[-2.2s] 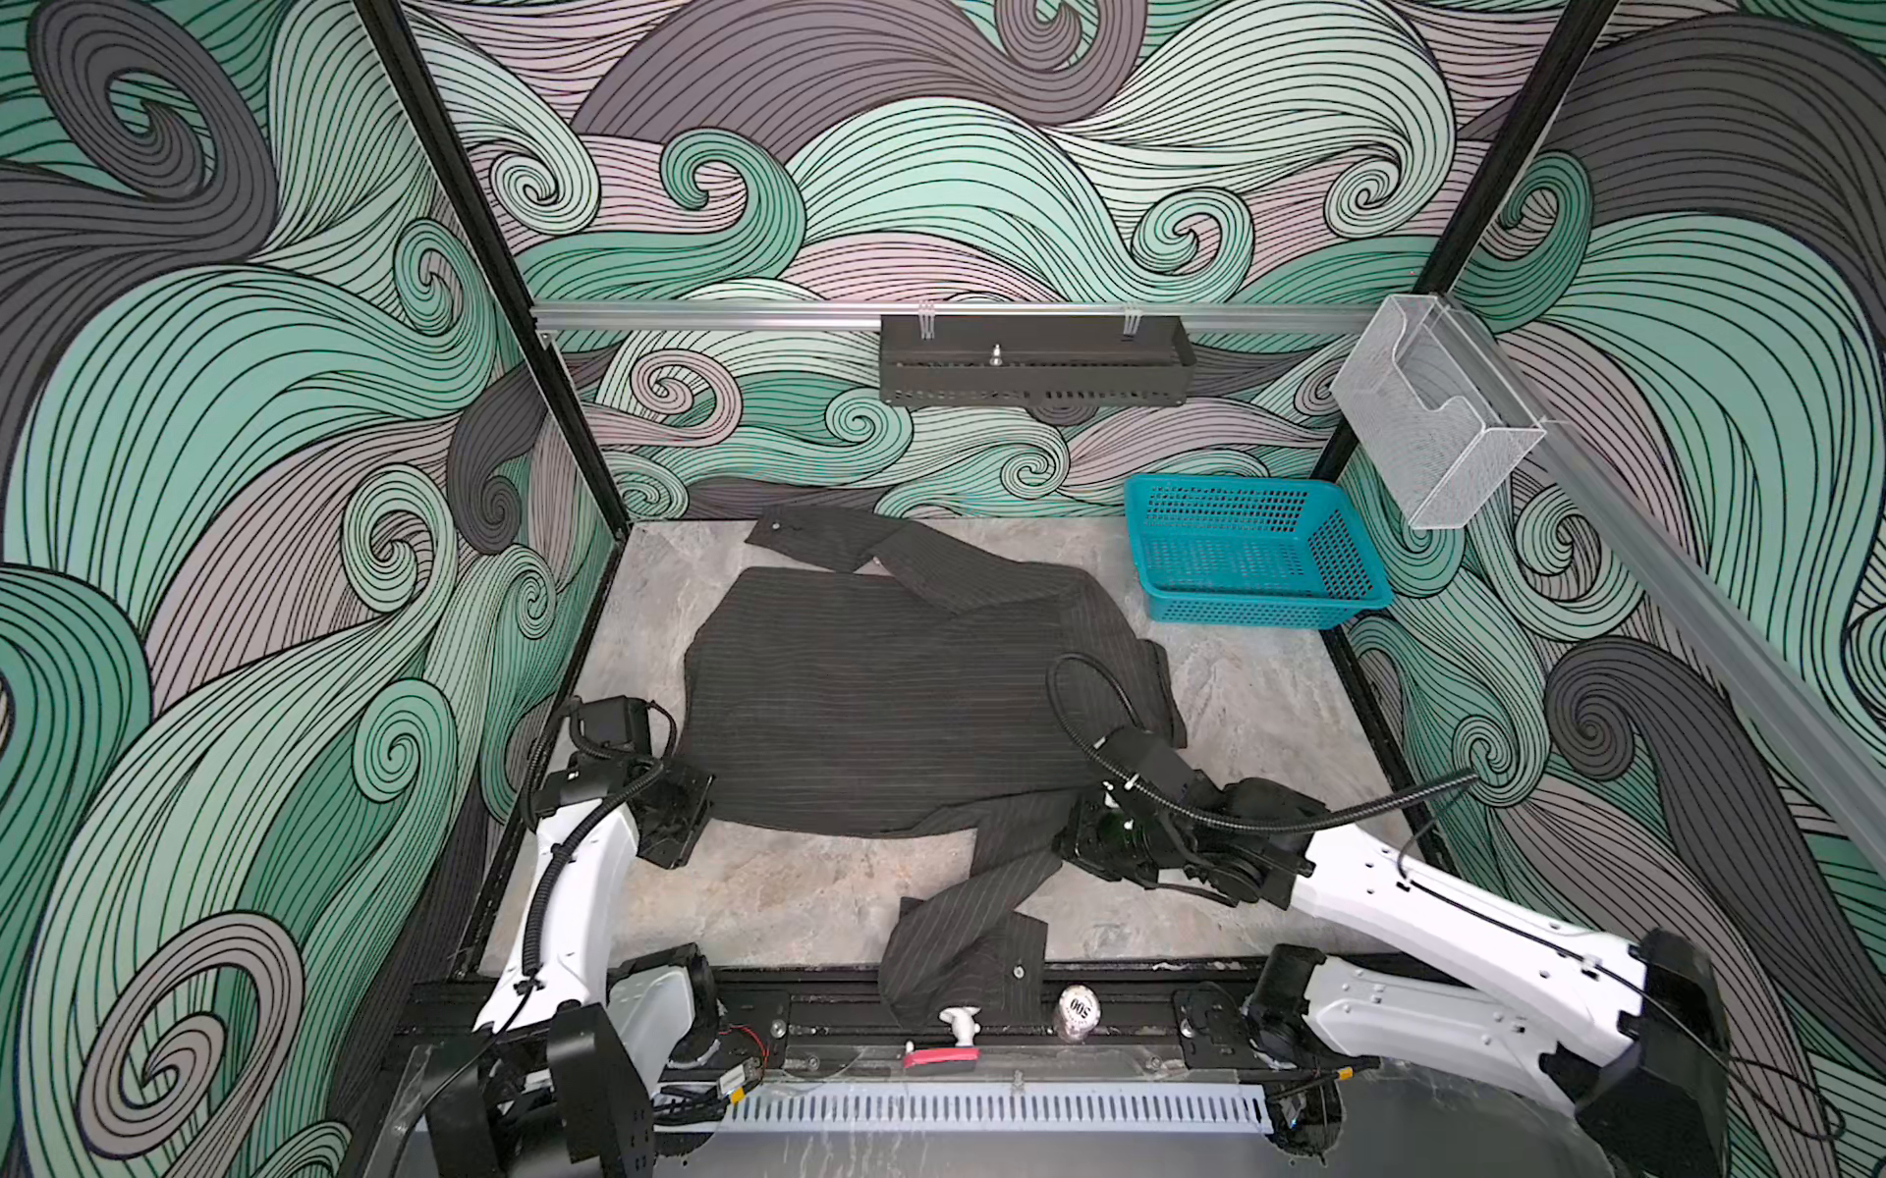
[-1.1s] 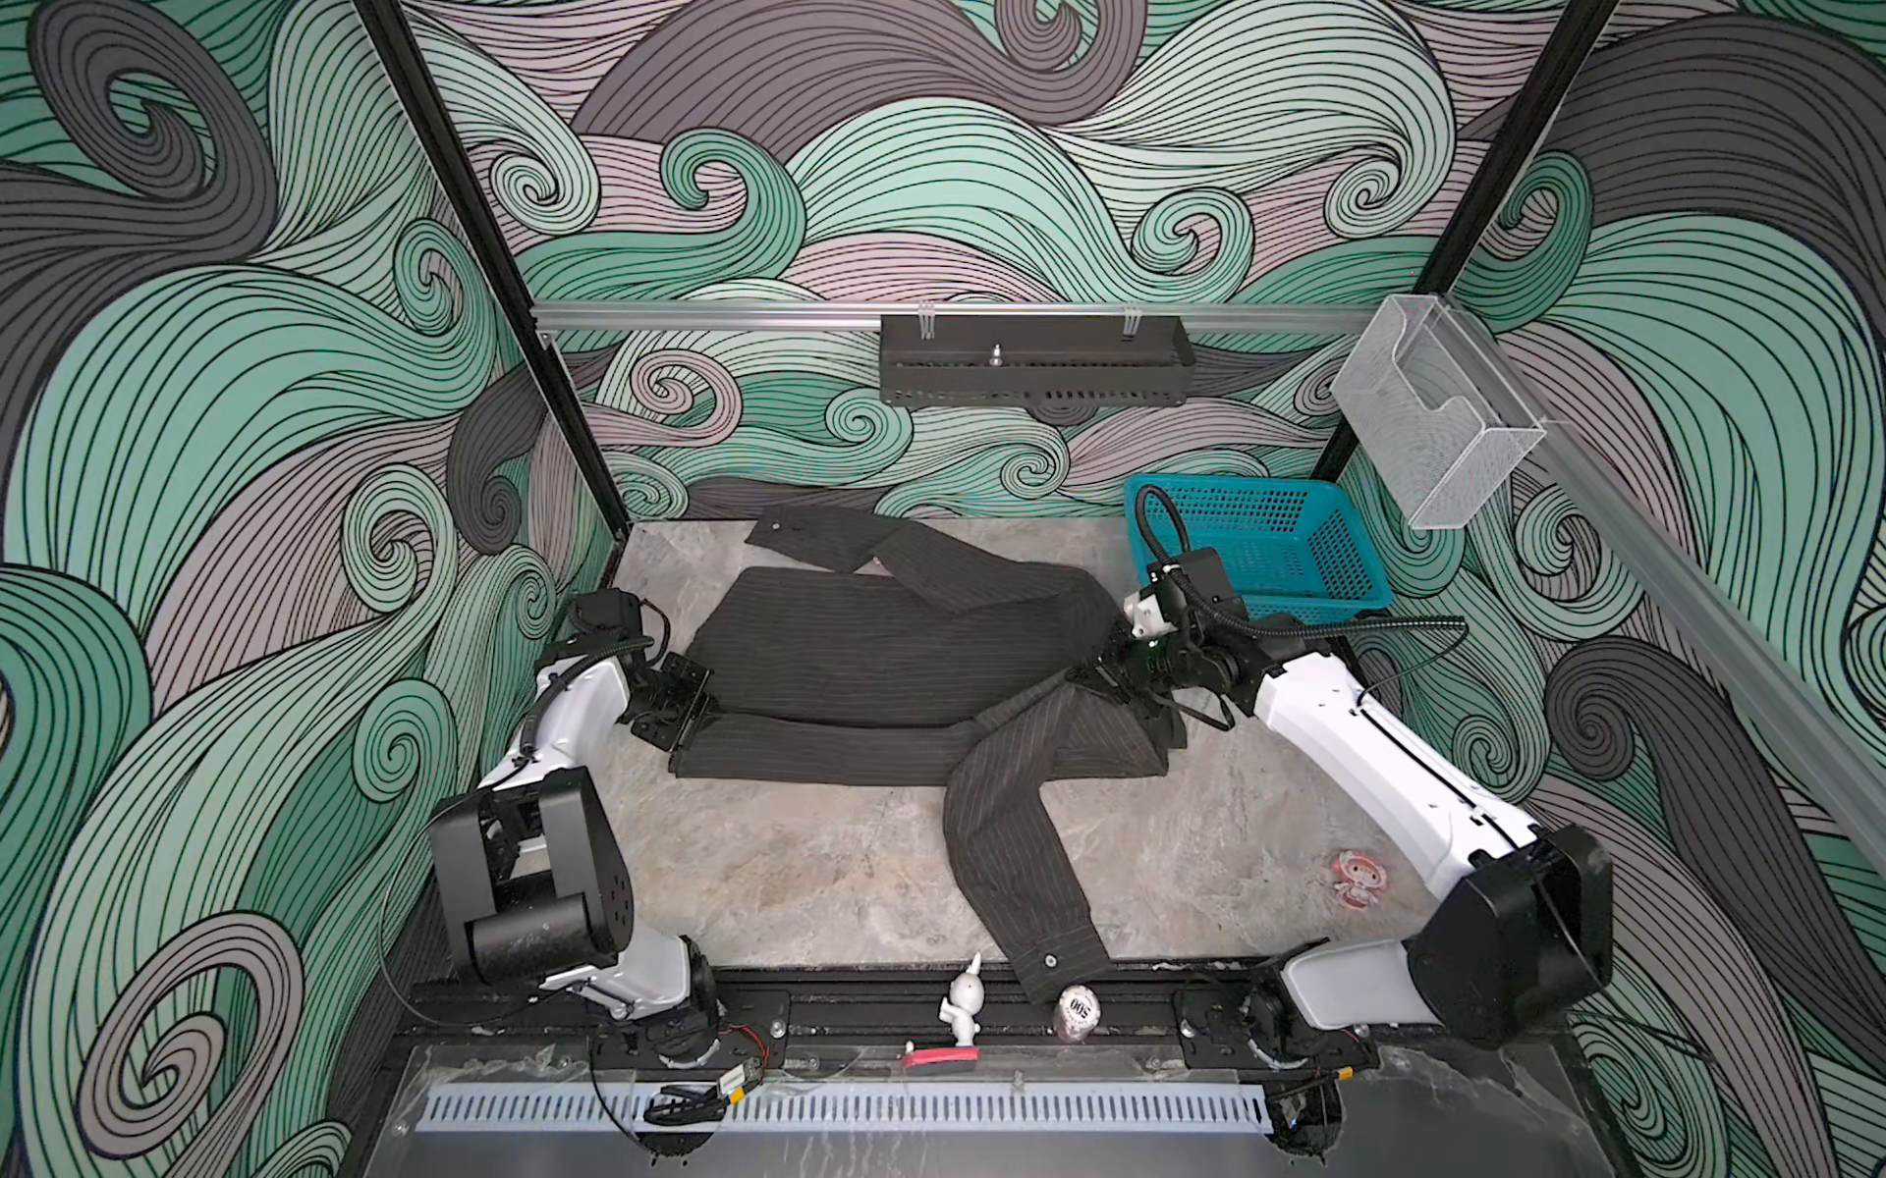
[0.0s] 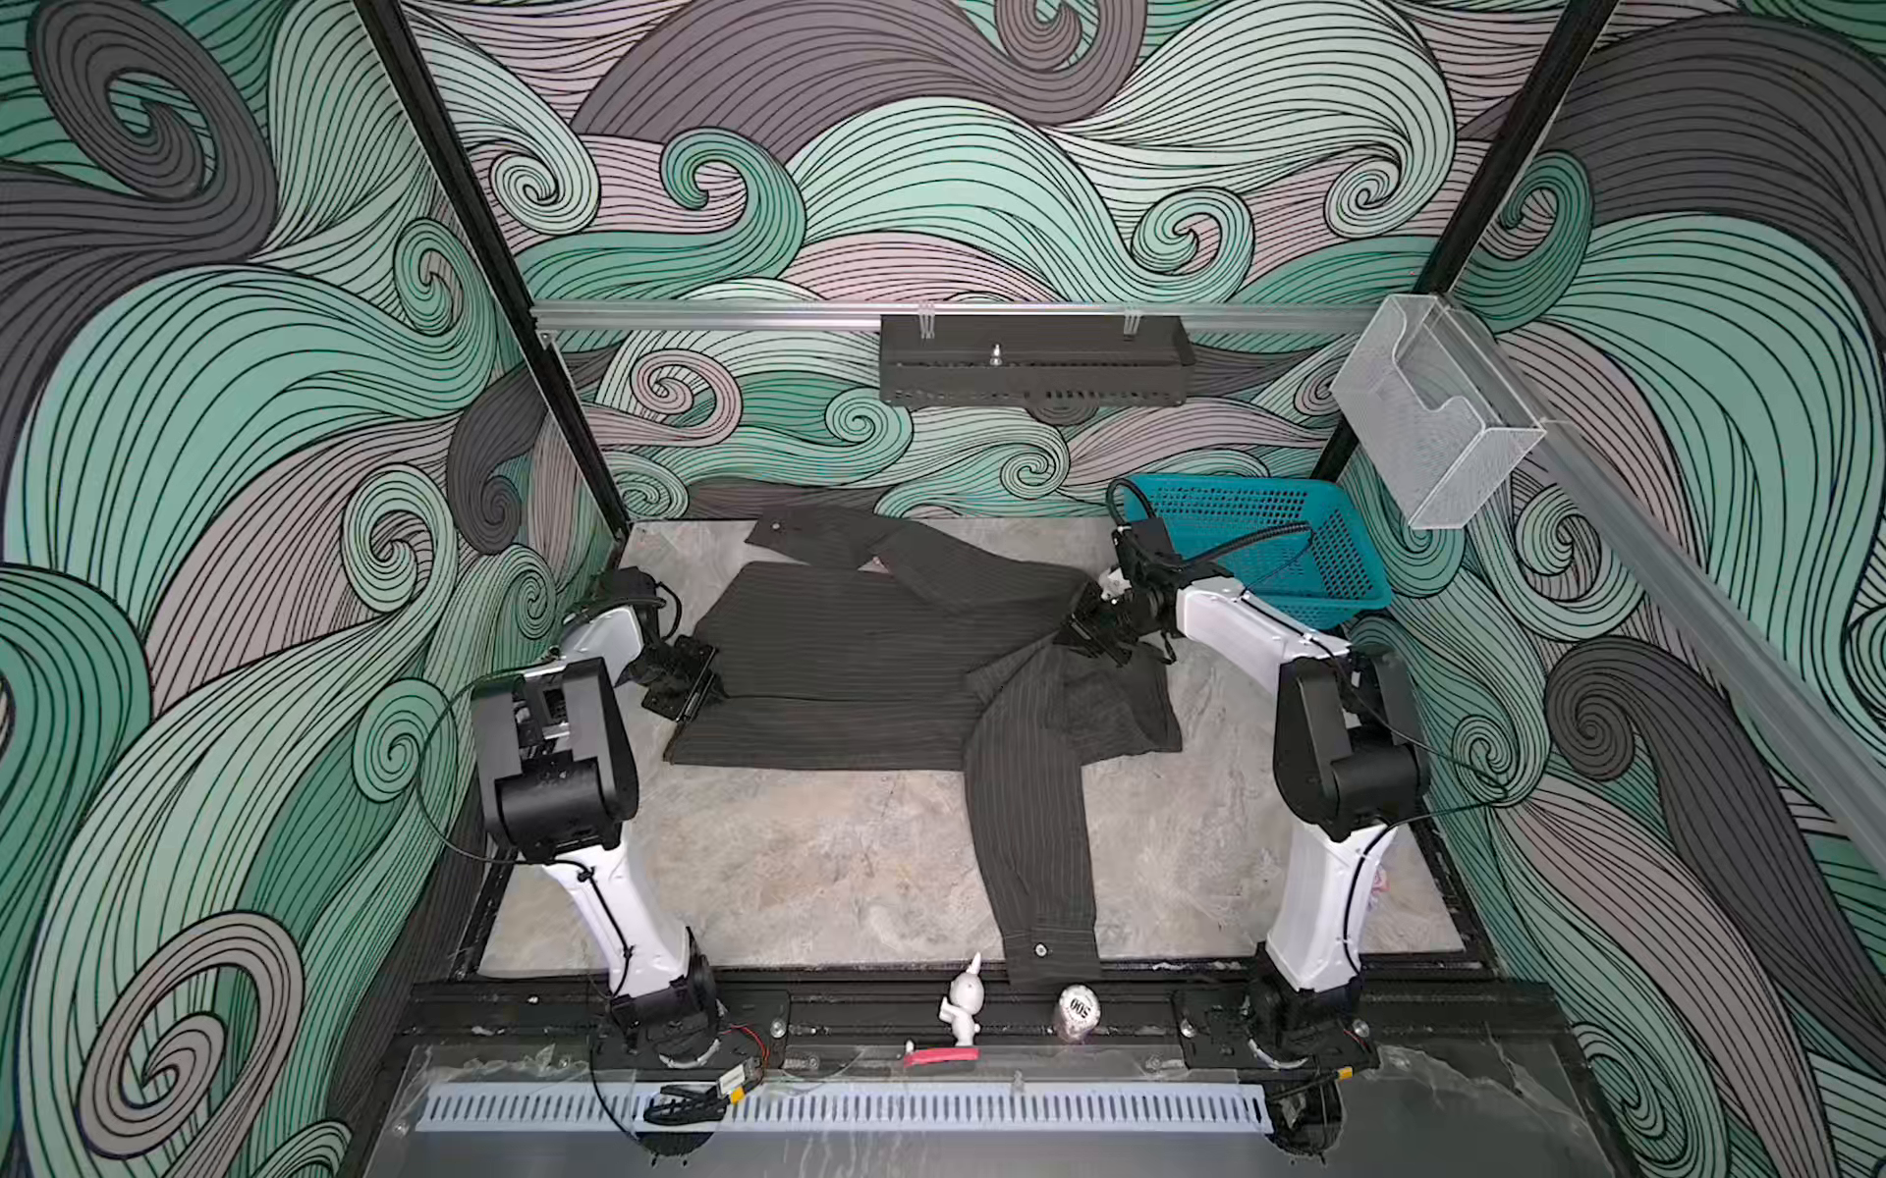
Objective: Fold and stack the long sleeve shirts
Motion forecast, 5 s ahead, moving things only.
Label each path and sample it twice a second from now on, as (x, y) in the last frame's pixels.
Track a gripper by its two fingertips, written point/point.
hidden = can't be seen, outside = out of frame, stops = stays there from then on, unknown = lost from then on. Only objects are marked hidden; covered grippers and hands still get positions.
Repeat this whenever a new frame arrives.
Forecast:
robot's left gripper: (724, 700)/(724, 699) (712, 709)/(727, 679) (726, 754)/(740, 728) (729, 755)/(740, 734) (729, 748)/(738, 732) (715, 749)/(722, 733) (700, 742)/(721, 705) (928, 759)/(967, 765) (976, 913)/(1026, 923) (1016, 924)/(1028, 925) (938, 834)/(939, 834)
robot's right gripper: (1057, 640)/(1058, 641) (1064, 634)/(1102, 659) (1091, 719)/(1135, 740) (1097, 700)/(1145, 719) (1110, 712)/(1113, 713) (1137, 760)/(1138, 761) (1128, 751)/(1157, 764) (1142, 714)/(1188, 735) (1149, 739)/(1193, 760) (1149, 739)/(1194, 760) (1135, 747)/(1171, 765)

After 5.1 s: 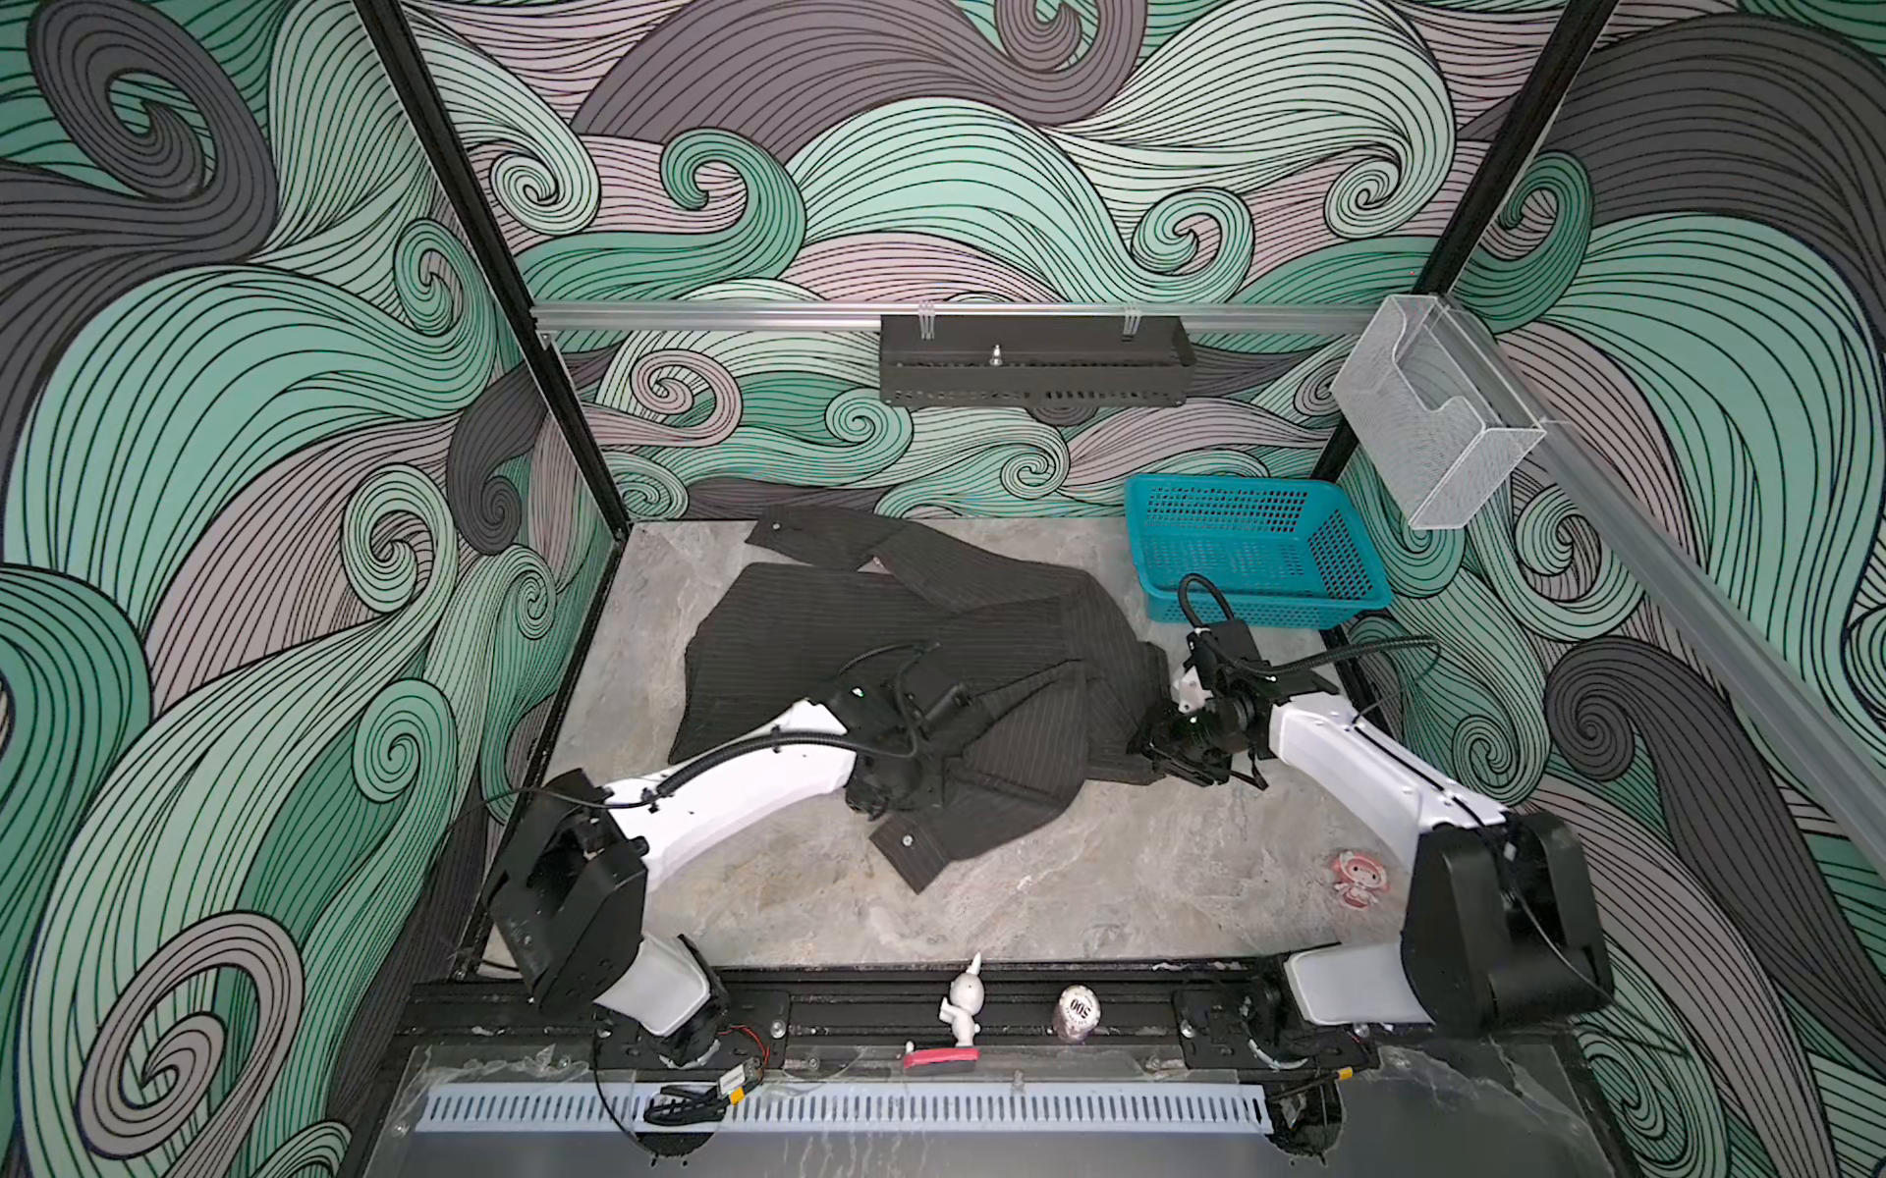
robot's left gripper: (913, 799)/(913, 799) (828, 705)/(828, 705) (827, 557)/(828, 557) (755, 633)/(756, 633) (711, 684)/(745, 671) (721, 735)/(745, 716) (710, 745)/(735, 721) (730, 725)/(733, 721) (698, 709)/(699, 708) (705, 737)/(716, 723) (711, 681)/(736, 662)
robot's right gripper: (1128, 750)/(1158, 765) (1124, 762)/(1137, 768) (1131, 761)/(1142, 767) (1140, 759)/(1148, 765) (1140, 760)/(1147, 765) (1138, 759)/(1145, 765) (1138, 760)/(1145, 765) (1138, 761)/(1145, 766) (1144, 760)/(1146, 762) (1136, 751)/(1153, 766) (1121, 692)/(1142, 706)

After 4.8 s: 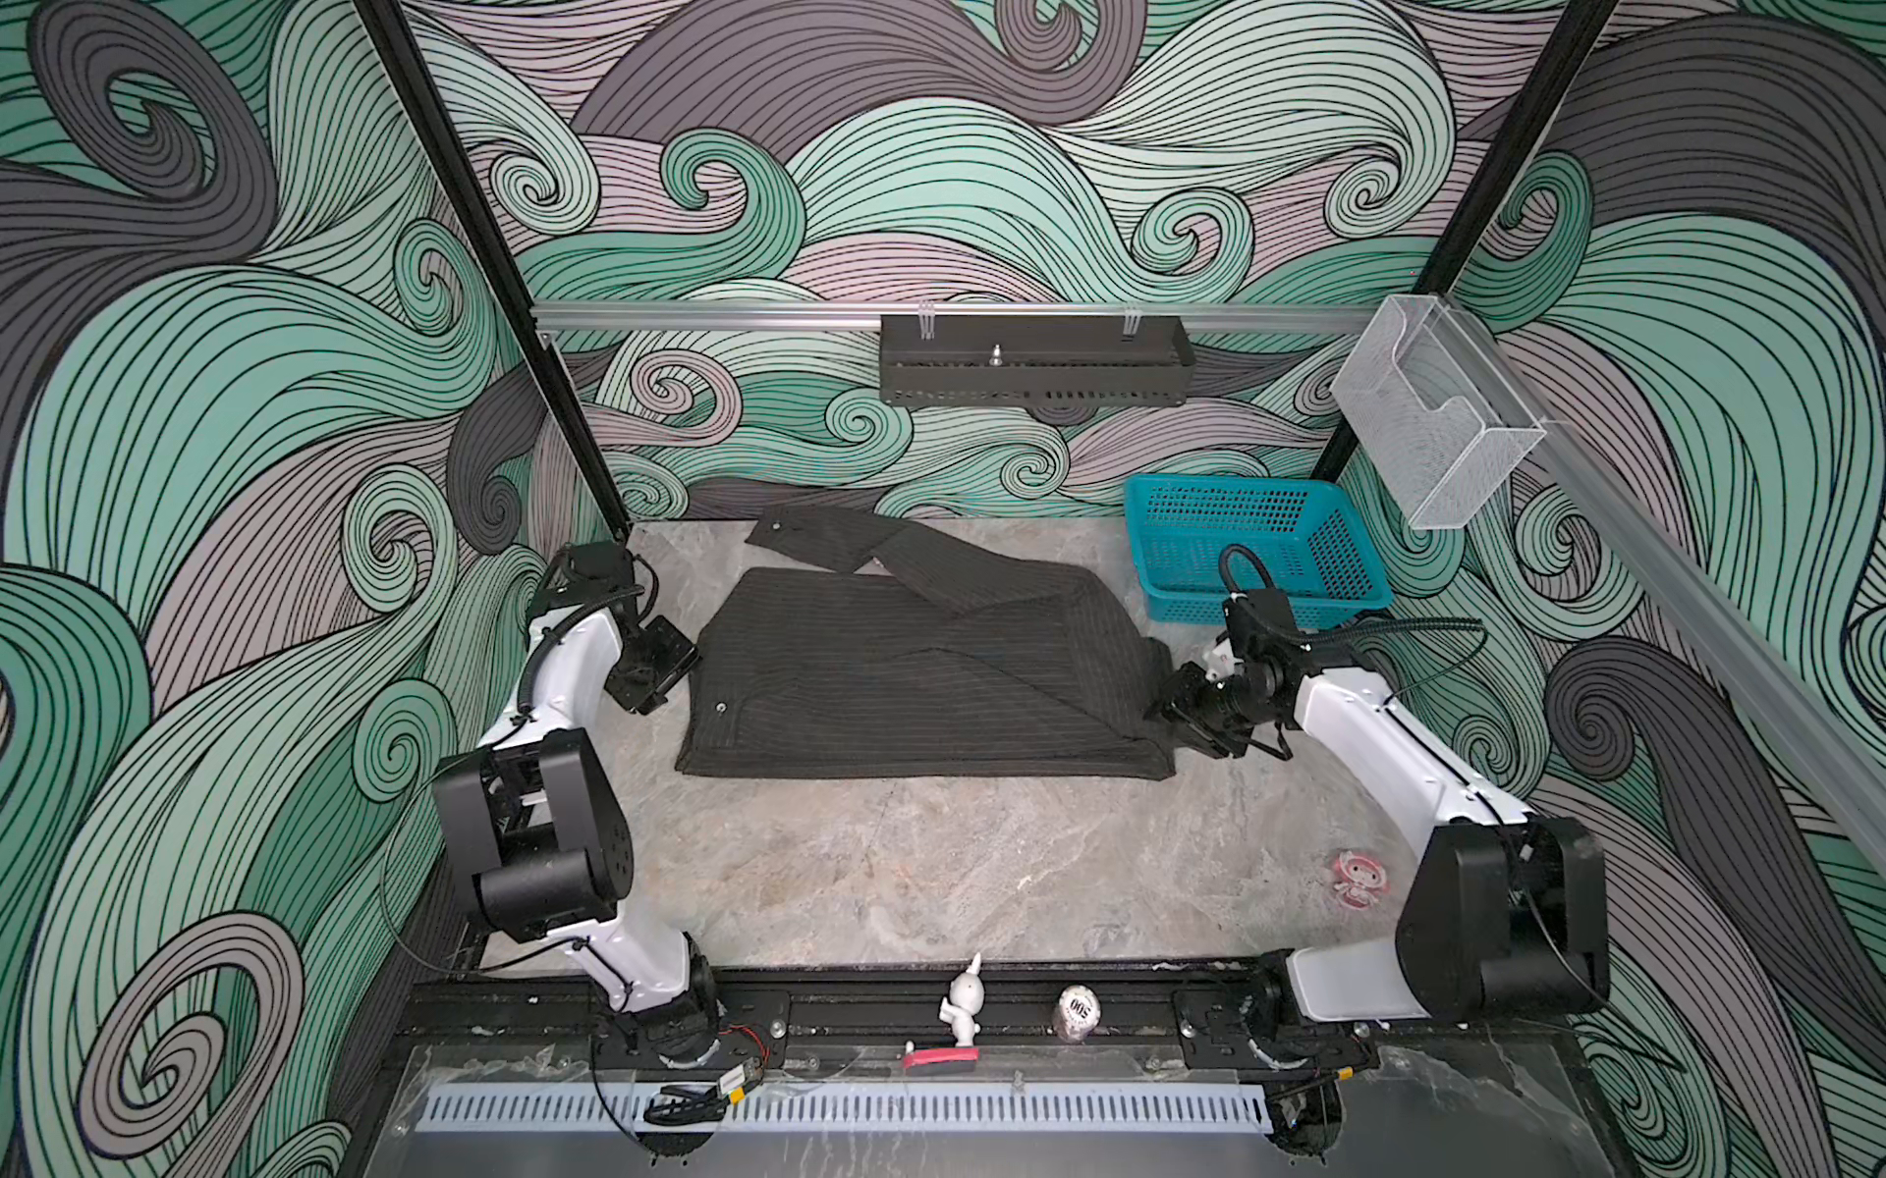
dark pinstriped long sleeve shirt: (922, 666) (922, 666) (934, 727) stops
robot's left gripper: (670, 699)/(696, 672) (753, 743)/(775, 729) (739, 838)/(767, 815) (729, 739)/(761, 713) (735, 802)/(764, 777) (718, 652)/(749, 626) (737, 659)/(765, 636) (723, 649)/(751, 625) stops
robot's right gripper: (1145, 717)/(1172, 737) (1083, 723)/(1096, 731) (1103, 792)/(1118, 800) (1117, 725)/(1138, 735) (1102, 763)/(1123, 772) (1090, 627)/(1115, 635) (1041, 595)/(1076, 597) (994, 596)/(1032, 591) (1011, 596)/(1037, 592) (1026, 594)/(1026, 594) (1025, 565)/(1026, 565)

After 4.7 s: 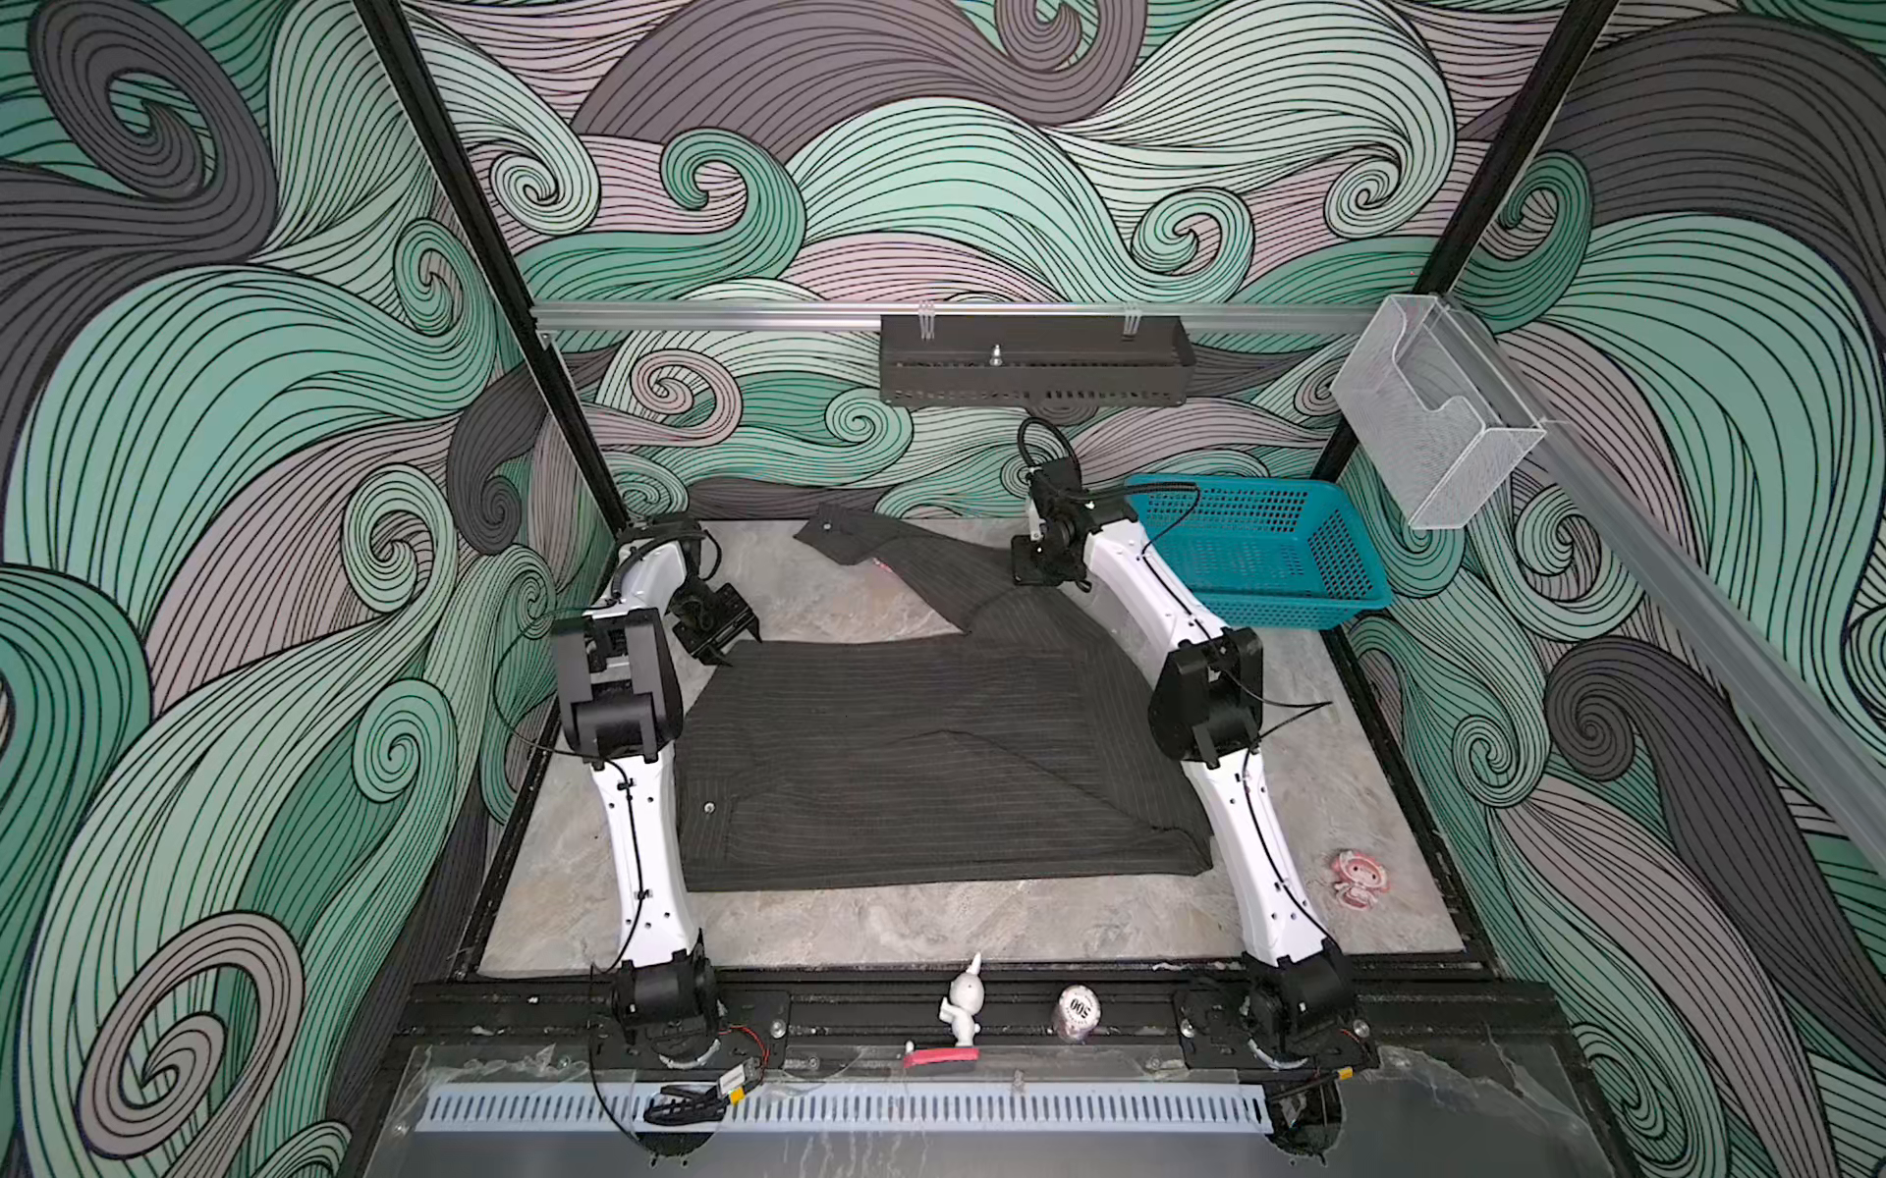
robot's left gripper: (733, 662)/(759, 639) (731, 650)/(756, 631) (743, 647)/(744, 647) (727, 656)/(728, 655) (726, 711)/(726, 711) (731, 736)/(733, 735) (715, 726)/(747, 708) (749, 749)/(777, 725) (725, 769)/(758, 742) (714, 791)/(742, 767) (721, 704)/(721, 704)
robot's right gripper: (1028, 574)/(1029, 574) (1023, 583)/(1024, 583) (1025, 585)/(1026, 585) (1052, 581)/(1053, 581) (1073, 658)/(1074, 658) (1083, 724)/(1084, 724) (1082, 744)/(1095, 744) (1090, 703)/(1121, 705) (1095, 701)/(1126, 705) (1110, 730)/(1138, 735) (1119, 735)/(1133, 738)

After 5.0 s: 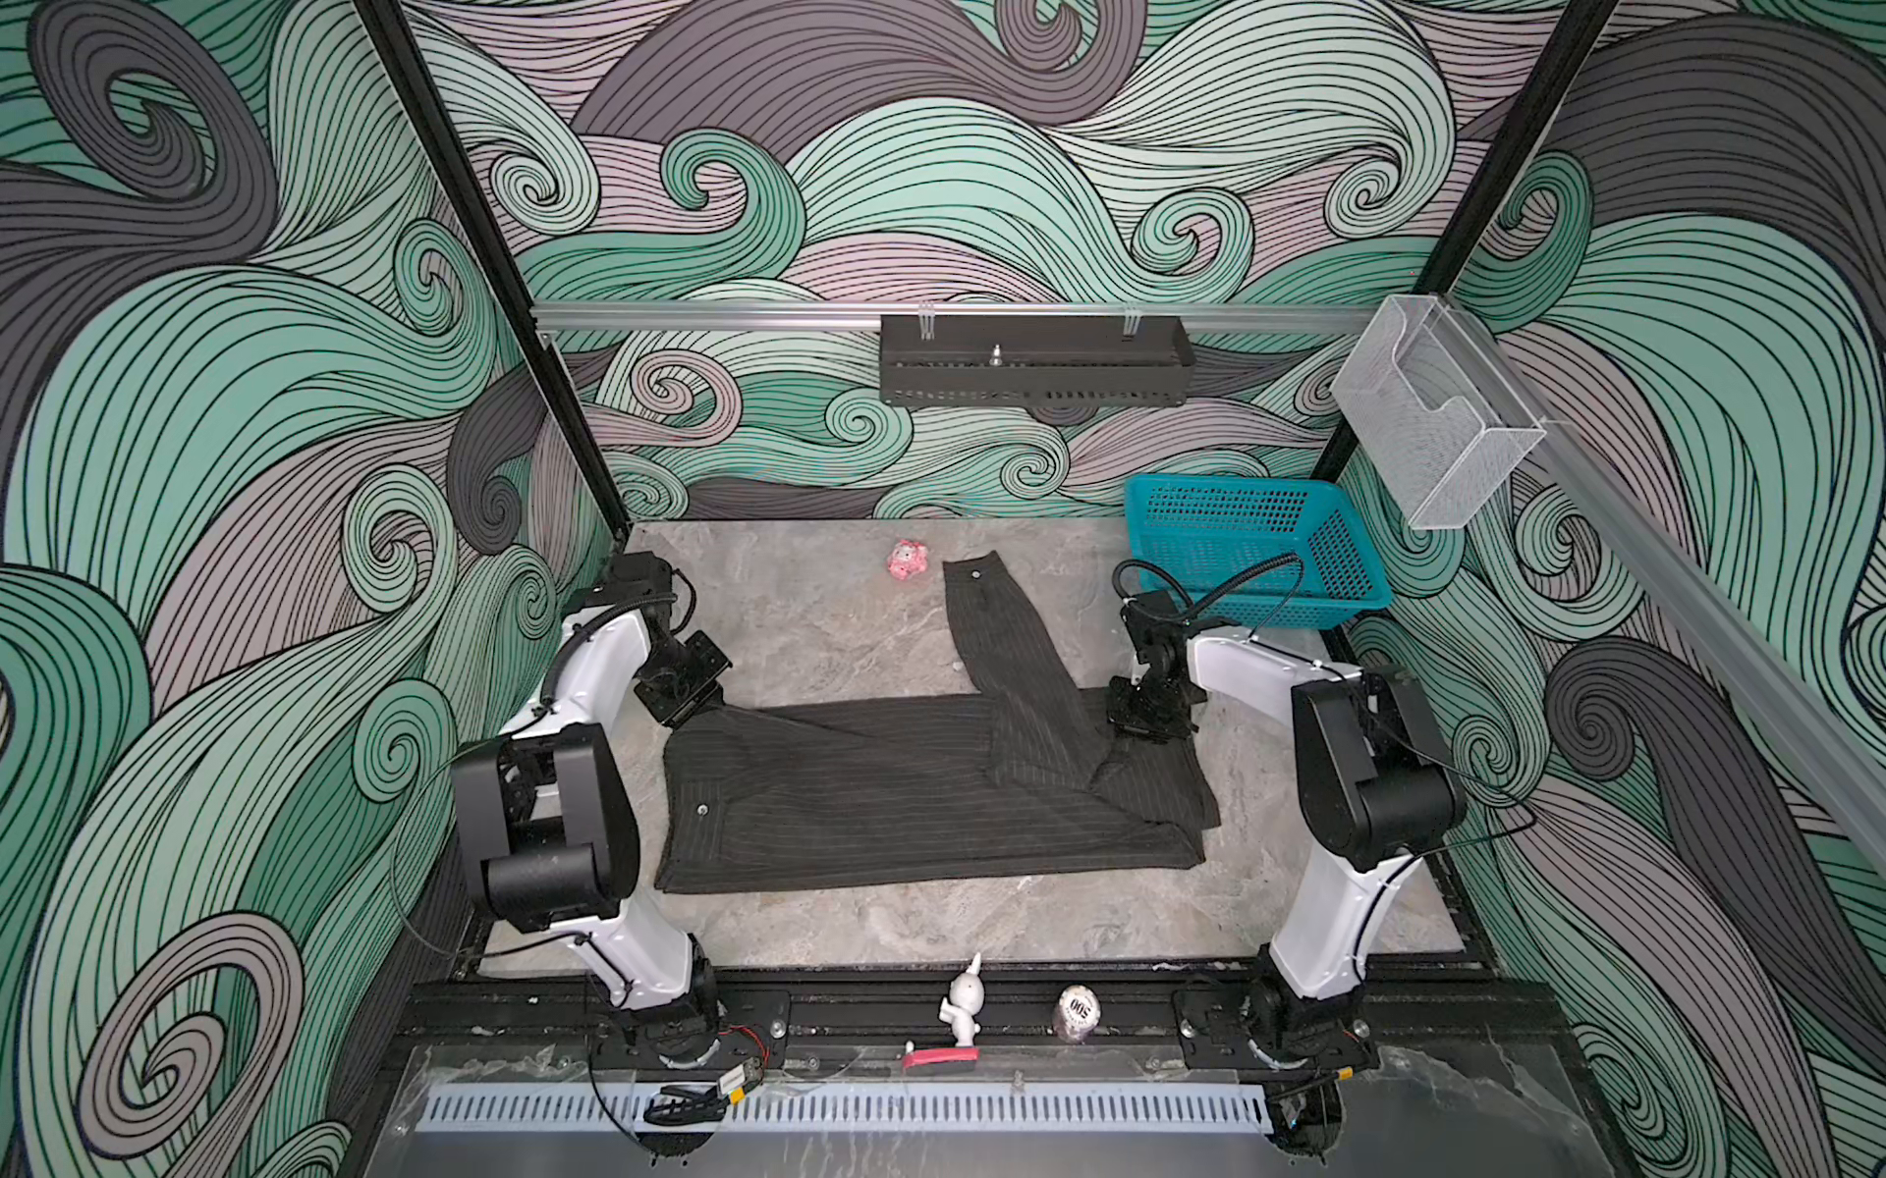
robot's left gripper: (721, 704)/(721, 704) (712, 777)/(713, 776) (703, 726)/(734, 696) (730, 714)/(760, 685) (732, 710)/(762, 682) (734, 699)/(763, 671) (746, 755)/(777, 725) (801, 854)/(832, 819) (832, 885)/(849, 823) (863, 875)/(877, 811) (873, 853)/(879, 785)
robot's right gripper: (1119, 735)/(1133, 738) (1124, 733)/(1127, 734) (1093, 684)/(1127, 689) (967, 622)/(1007, 615) (963, 636)/(985, 631) (948, 616)/(949, 616) (953, 805)/(953, 805) (969, 828)/(970, 827) (946, 807)/(946, 807) (935, 785)/(935, 784) (936, 773)/(937, 772)

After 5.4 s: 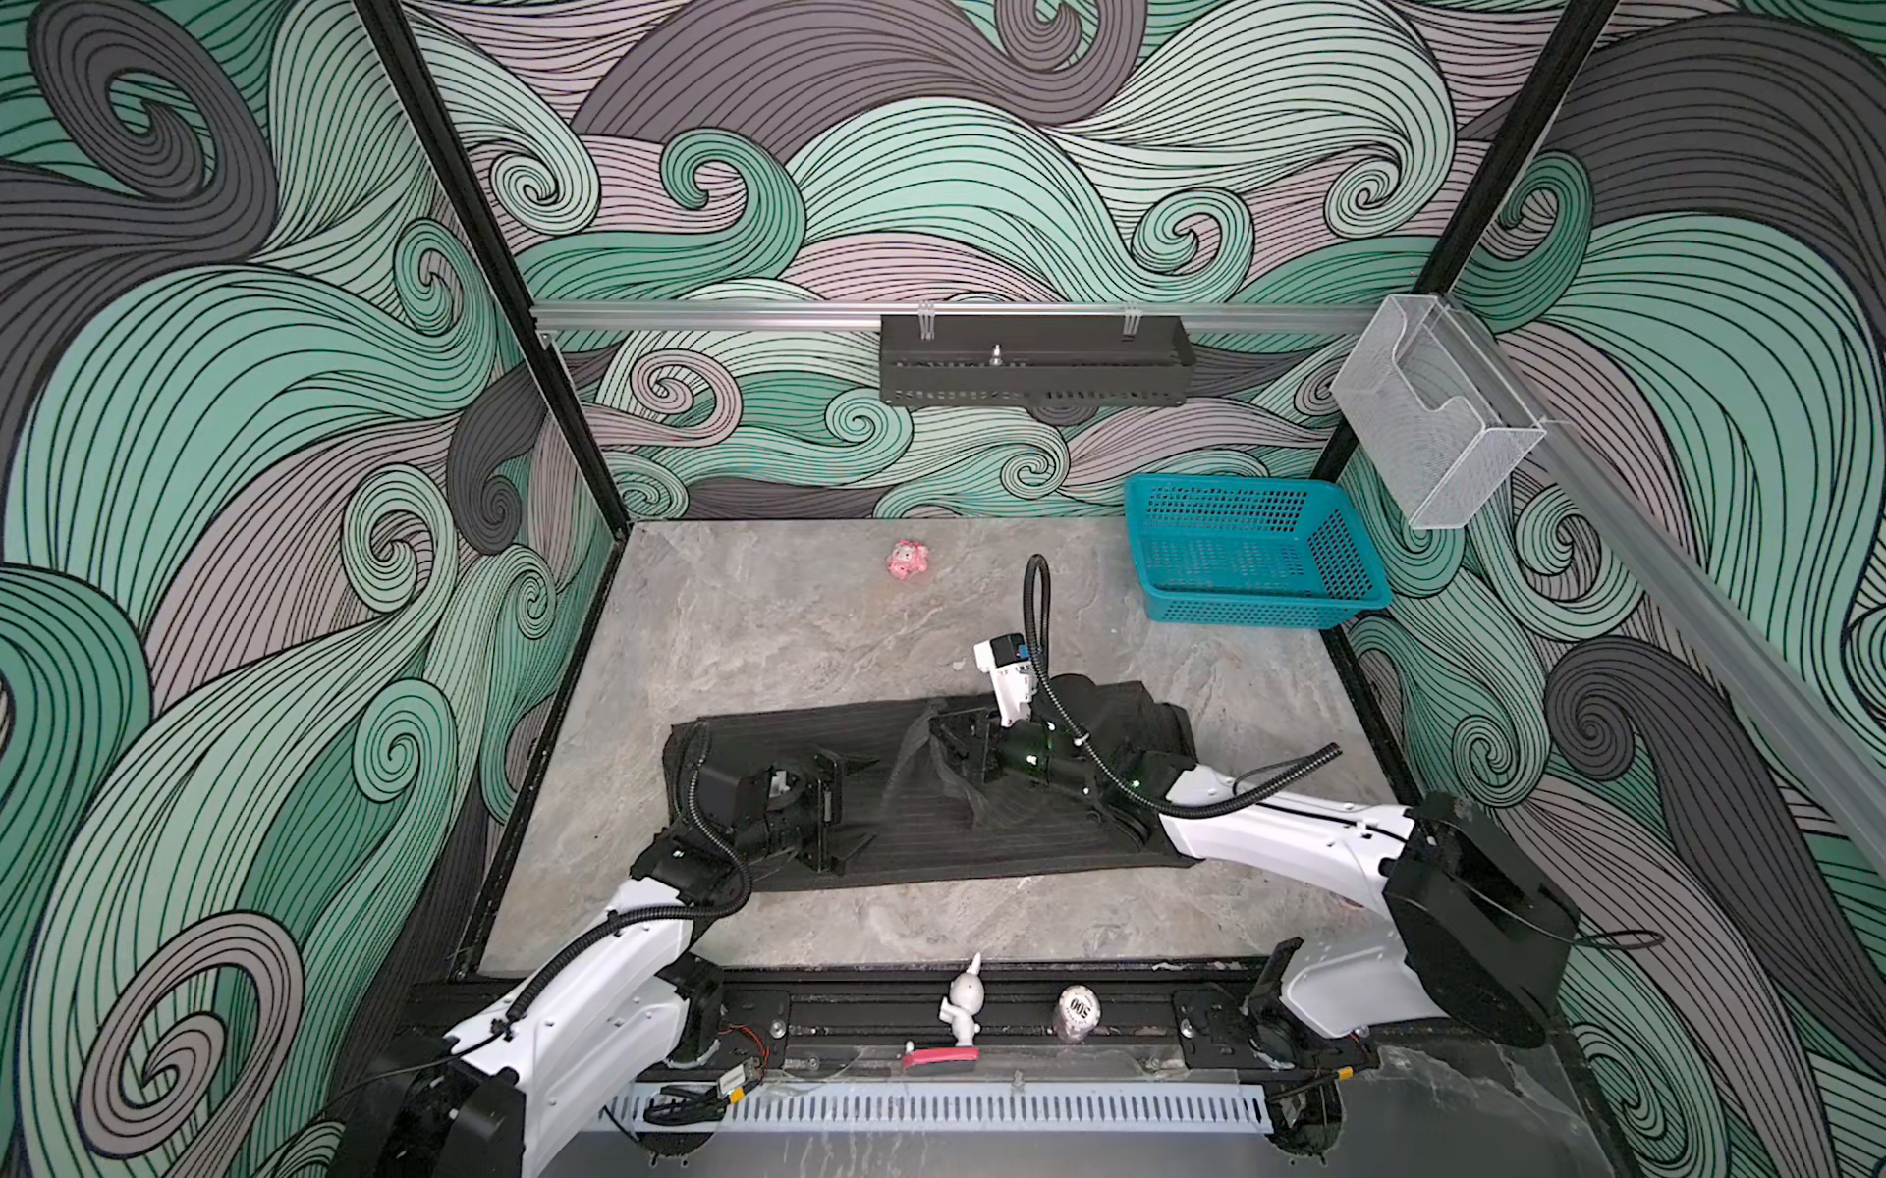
robot's left gripper: (877, 830)/(878, 762) (889, 789)/(883, 727) (887, 739)/(885, 731) (859, 698)/(859, 697) (805, 688)/(806, 687) (758, 707)/(759, 707) (719, 710)/(720, 710) (693, 710)/(694, 710) (683, 740)/(684, 740) (654, 746)/(688, 742) (759, 722)/(793, 721)
robot's right gripper: (930, 725)/(931, 725) (925, 702)/(926, 702) (931, 710)/(931, 710) (953, 726)/(964, 721) (1058, 711)/(1094, 711) (1085, 719)/(1114, 729) (1090, 690)/(1111, 698) (1118, 713)/(1122, 714) (1124, 710)/(1125, 711) (1111, 702)/(1124, 706) (1108, 774)/(1135, 784)

